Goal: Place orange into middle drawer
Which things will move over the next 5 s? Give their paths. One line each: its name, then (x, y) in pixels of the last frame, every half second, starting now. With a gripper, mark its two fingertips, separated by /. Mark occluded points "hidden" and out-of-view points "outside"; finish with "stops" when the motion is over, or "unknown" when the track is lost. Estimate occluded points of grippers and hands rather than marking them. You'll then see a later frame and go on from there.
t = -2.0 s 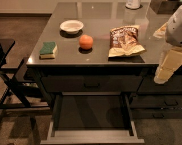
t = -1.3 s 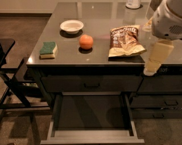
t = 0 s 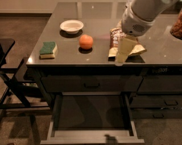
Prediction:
robot gripper: (119, 65)/(117, 27) (111, 61)/(111, 27) (111, 61)/(111, 29) (104, 57)/(108, 26) (100, 55)/(106, 25) (97, 54)/(104, 25) (94, 53)/(101, 24) (91, 52)/(99, 25) (88, 52)/(96, 27) (86, 52)/(94, 29) (85, 52)/(92, 31)

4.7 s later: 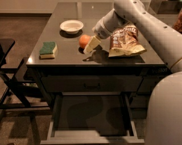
orange: (86, 42) (86, 42) (86, 41) (86, 41) (86, 41) (85, 41) (83, 40) (85, 42) (87, 47) (91, 55) (95, 69)
robot gripper: (85, 53)/(93, 29) (85, 52)/(91, 32) (85, 50)/(90, 35) (85, 49)/(88, 37) (85, 50)/(88, 38) (84, 50)/(87, 38) (83, 49)/(86, 36) (84, 52)/(87, 38) (86, 57)/(90, 43) (89, 66)/(93, 51) (92, 81)/(97, 65)

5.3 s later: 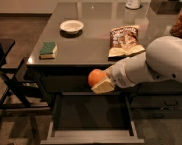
orange: (98, 79) (99, 84) (101, 98) (102, 108) (101, 111) (98, 115) (98, 116) (96, 118) (95, 120) (93, 121) (93, 122)
robot gripper: (94, 91)/(100, 74) (95, 96)/(101, 79) (97, 109)/(102, 94) (98, 117)/(103, 105) (96, 120)/(101, 109) (94, 122)/(99, 113) (93, 123)/(98, 114) (91, 124)/(96, 116) (90, 125)/(95, 118) (89, 127)/(94, 119) (89, 127)/(93, 120)

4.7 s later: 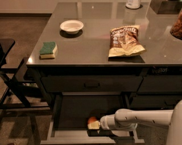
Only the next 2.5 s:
orange: (93, 122) (93, 122) (93, 122) (94, 120) (95, 118) (96, 116)
robot gripper: (89, 127)/(93, 120) (89, 127)/(93, 120) (89, 127)/(93, 120) (87, 127)/(93, 118) (86, 128)/(93, 116) (85, 128)/(93, 115)

